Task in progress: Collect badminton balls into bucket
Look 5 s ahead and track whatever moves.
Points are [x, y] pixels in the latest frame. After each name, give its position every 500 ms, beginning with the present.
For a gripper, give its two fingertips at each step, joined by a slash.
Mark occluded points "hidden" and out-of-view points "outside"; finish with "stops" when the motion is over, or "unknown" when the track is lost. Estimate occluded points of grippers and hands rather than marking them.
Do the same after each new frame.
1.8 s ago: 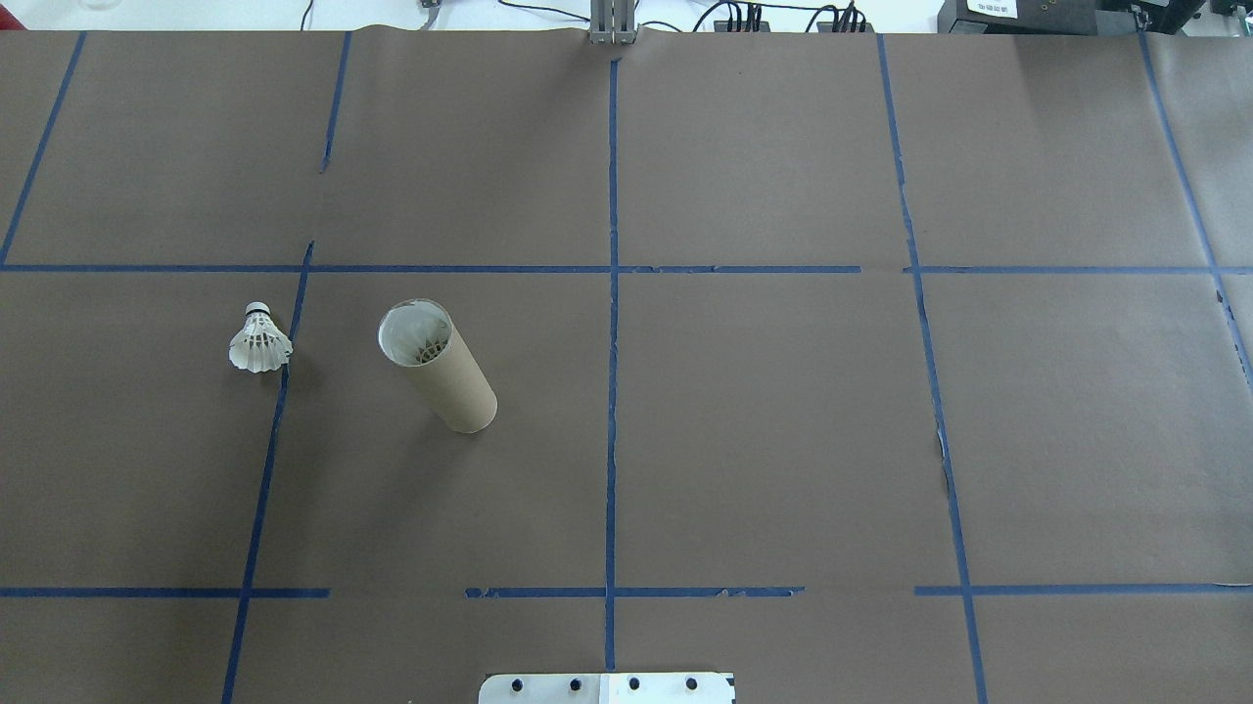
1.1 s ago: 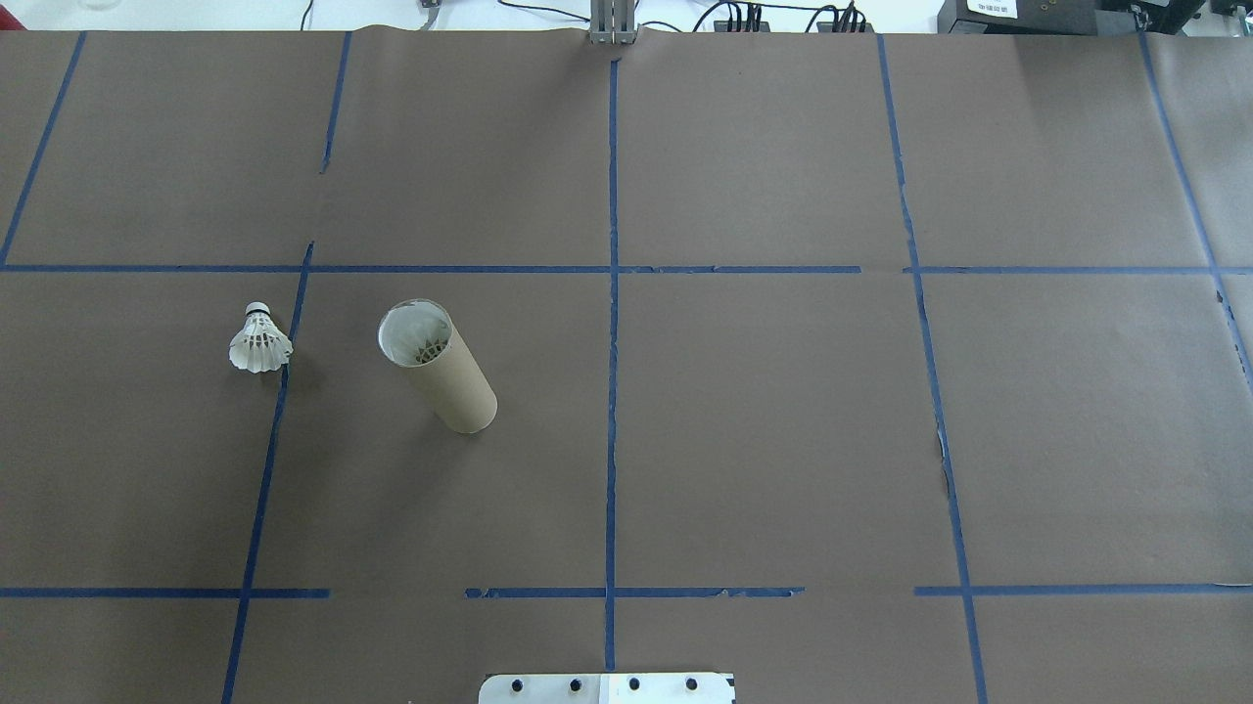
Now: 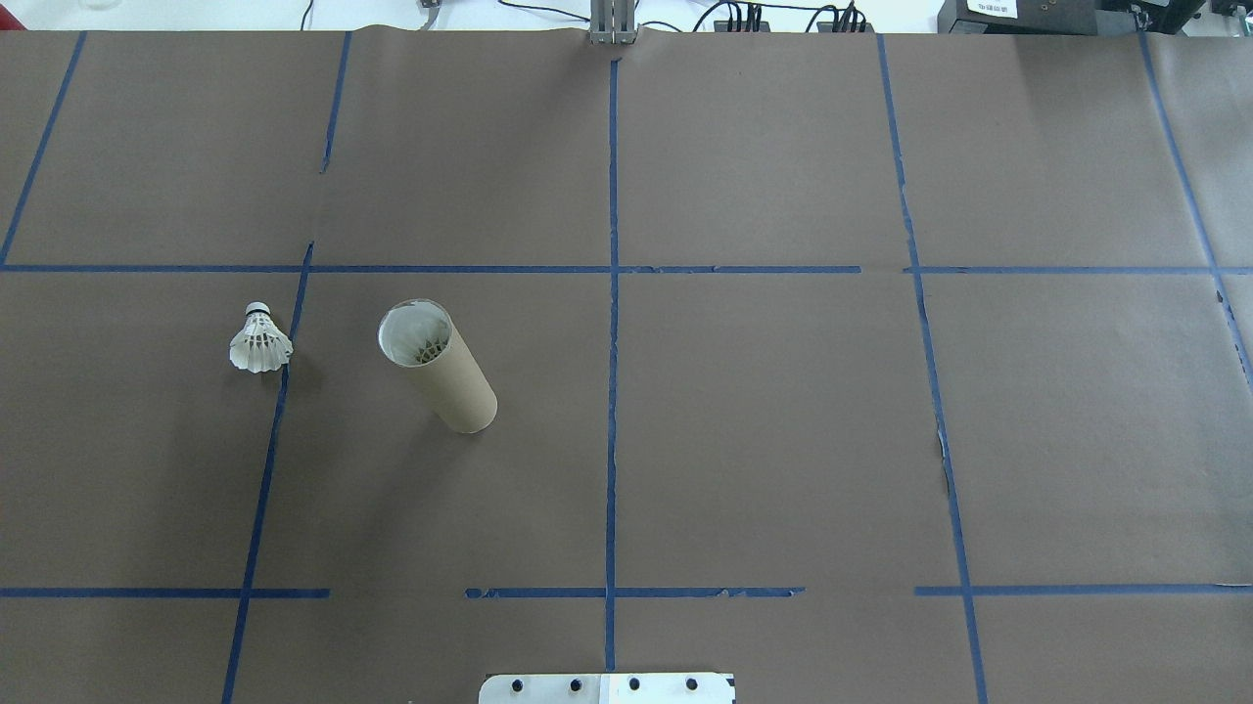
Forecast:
white shuttlecock: [260, 340] [260, 340] [260, 340] [260, 340] [260, 340] [262, 340] [265, 336] [266, 332] [270, 329] [258, 321] [215, 306]
black robot gripper: outside outside [187, 273]/[144, 340] [251, 308]/[219, 387] [261, 280]/[247, 364] [268, 270]/[260, 352] [272, 286]/[264, 336] [273, 300]/[265, 322] [282, 304]/[274, 318] [277, 298]/[270, 312] [240, 283]/[232, 300]

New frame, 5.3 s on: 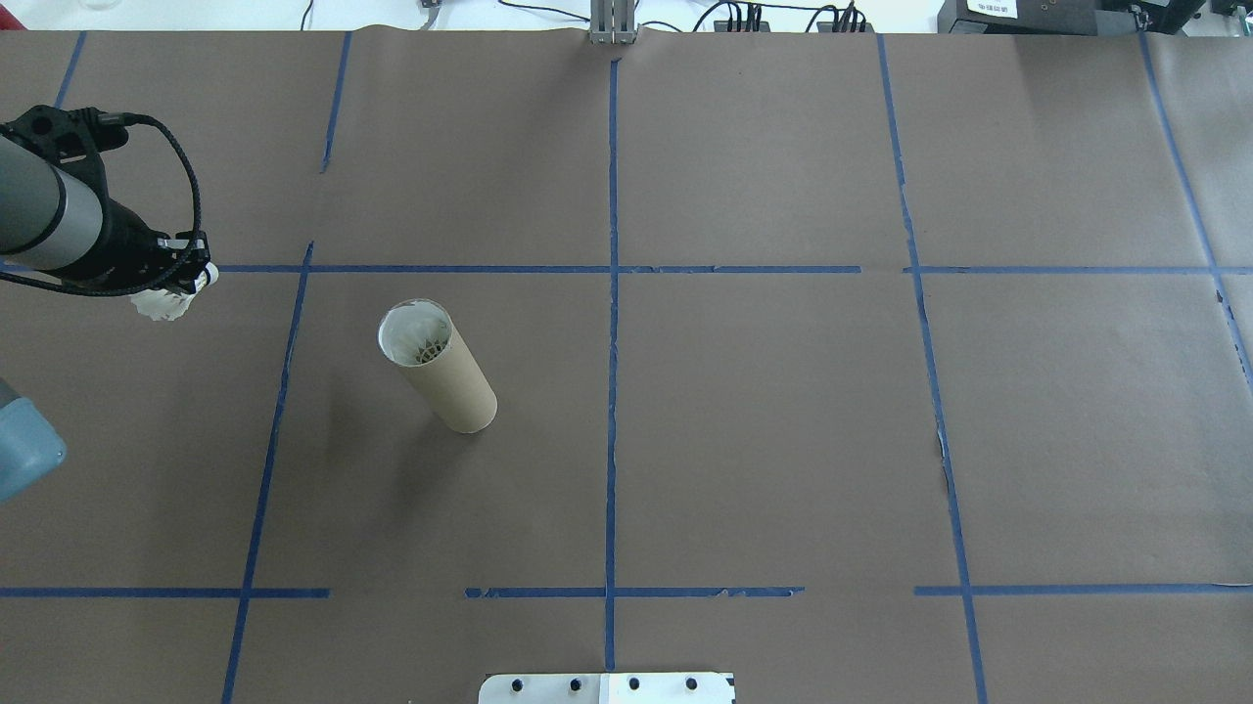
white shuttlecock: [172, 293] [181, 260] [187, 278] [210, 295] hidden hidden hidden hidden [415, 332] stops
black robot gripper: [202, 272]/[192, 289] [210, 244]/[201, 258] [219, 265]/[211, 277] [264, 280]/[250, 291] [341, 258]/[326, 270] [408, 286]/[390, 296] [423, 304]/[403, 312] [431, 317]/[409, 322] [465, 305]/[365, 309] [421, 221]/[306, 229] [260, 145]/[151, 133]

